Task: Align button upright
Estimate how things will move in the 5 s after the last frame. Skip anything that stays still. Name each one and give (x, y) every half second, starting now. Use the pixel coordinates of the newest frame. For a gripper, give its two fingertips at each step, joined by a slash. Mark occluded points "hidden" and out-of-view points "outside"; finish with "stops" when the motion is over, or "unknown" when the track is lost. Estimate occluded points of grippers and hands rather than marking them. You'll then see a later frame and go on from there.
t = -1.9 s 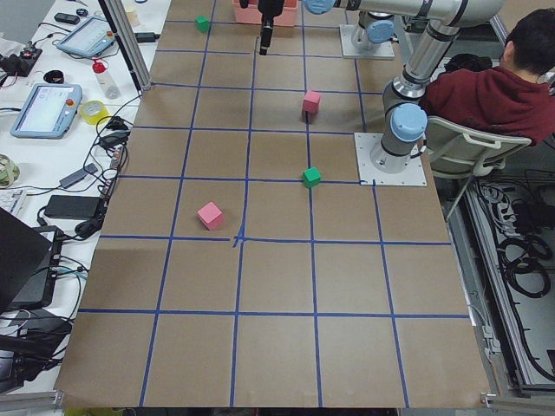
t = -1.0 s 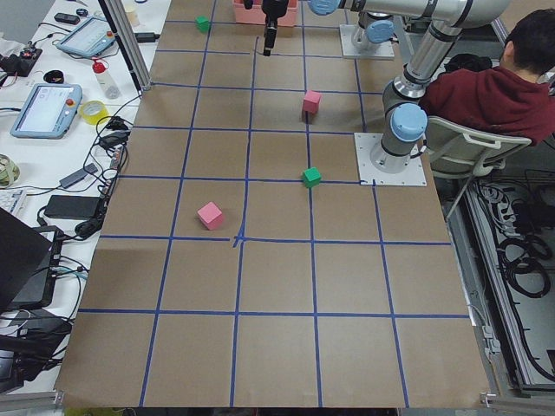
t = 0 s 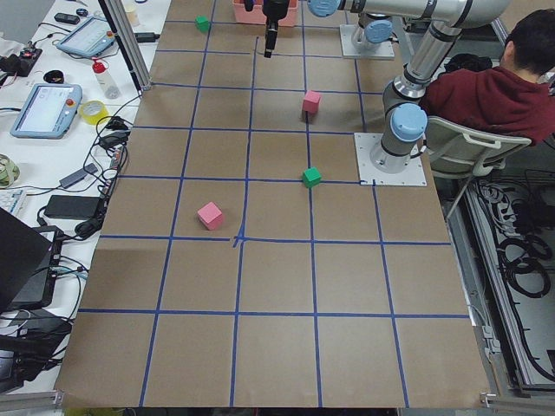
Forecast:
robot's right gripper: outside outside outside outside (261, 7)/outside (264, 12)/(266, 2) (264, 11)/(266, 6) outside outside (266, 3)/outside (275, 5)/outside

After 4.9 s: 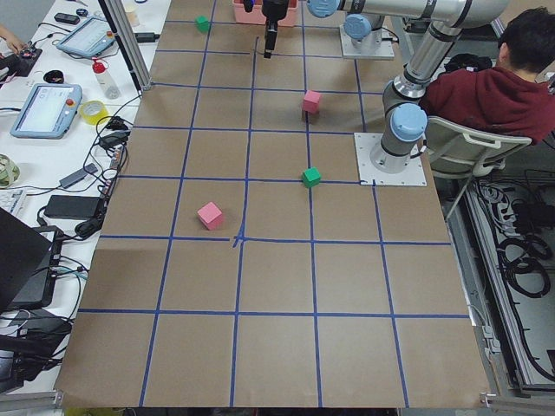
robot's right gripper: (273, 5)/outside (280, 9)/outside (279, 13)/(279, 5) (277, 11)/(278, 7) (273, 2)/outside outside outside (257, 5)/outside (258, 11)/(260, 2) (260, 10)/(260, 9) (258, 2)/(258, 2)

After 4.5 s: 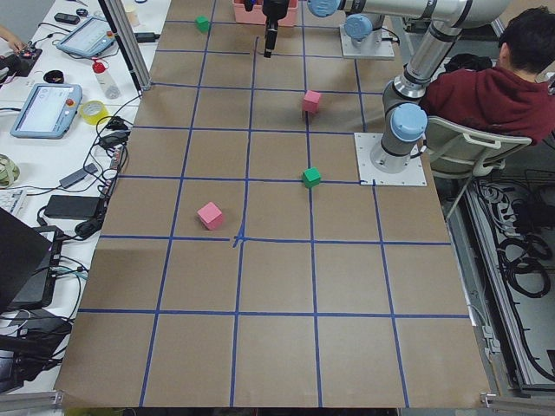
robot's right gripper: (260, 10)/(260, 9) (258, 1)/(258, 1) outside outside outside outside outside outside (269, 6)/outside (271, 15)/(273, 7) (271, 16)/(272, 11)

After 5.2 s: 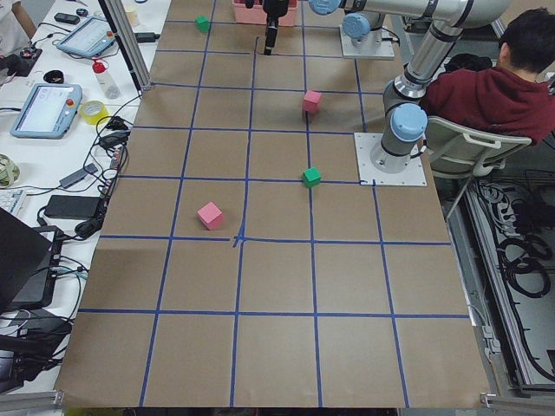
yellow and black push button: hidden hidden hidden hidden hidden (232, 43) (230, 58) (227, 77) (227, 83) (228, 87) (228, 90)
robot's right gripper: (270, 15)/(271, 11) (267, 8)/(269, 4) outside outside (241, 11)/(243, 6) (231, 41)/(233, 36) (227, 67)/(229, 62) (224, 81)/(226, 76) (225, 89)/(226, 84) (225, 91)/(227, 85) (227, 84)/(229, 74)

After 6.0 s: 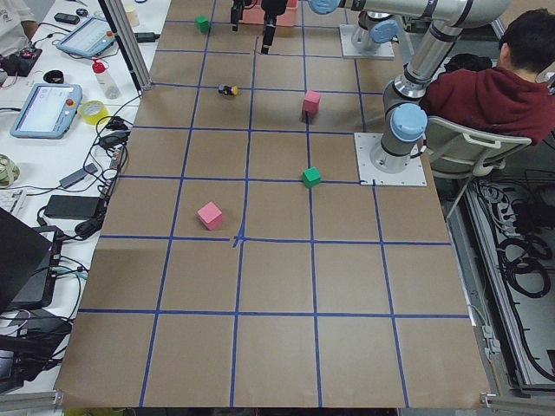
robot's left gripper: (264, 55)/(265, 38) (264, 54)/(265, 38) (261, 55)/(262, 38) (261, 60)/(261, 43) (267, 62)/(263, 45) (268, 64)/(264, 46) (270, 65)/(266, 48) (261, 72)/(257, 55) (242, 81)/(241, 65) (233, 92)/(233, 77) (227, 90)/(229, 75)
robot's right gripper: (239, 31)/(244, 21) (255, 13)/(260, 1) outside outside outside outside outside outside stops

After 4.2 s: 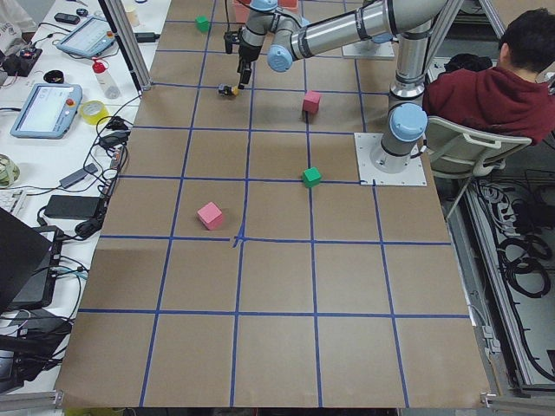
yellow and black push button: (228, 90) (228, 90) (228, 90) (228, 89) (226, 86) (224, 82) (233, 74) (240, 68) hidden hidden hidden
robot's left gripper: (240, 89)/(239, 74) (228, 90)/(229, 75) (225, 93)/(229, 78) (229, 99)/(233, 84) (231, 98)/(235, 86) (229, 90)/(231, 85) (230, 77)/(231, 72) (252, 66)/(249, 60) (259, 59)/(253, 55) (254, 67)/(247, 65) (252, 74)/(245, 74)

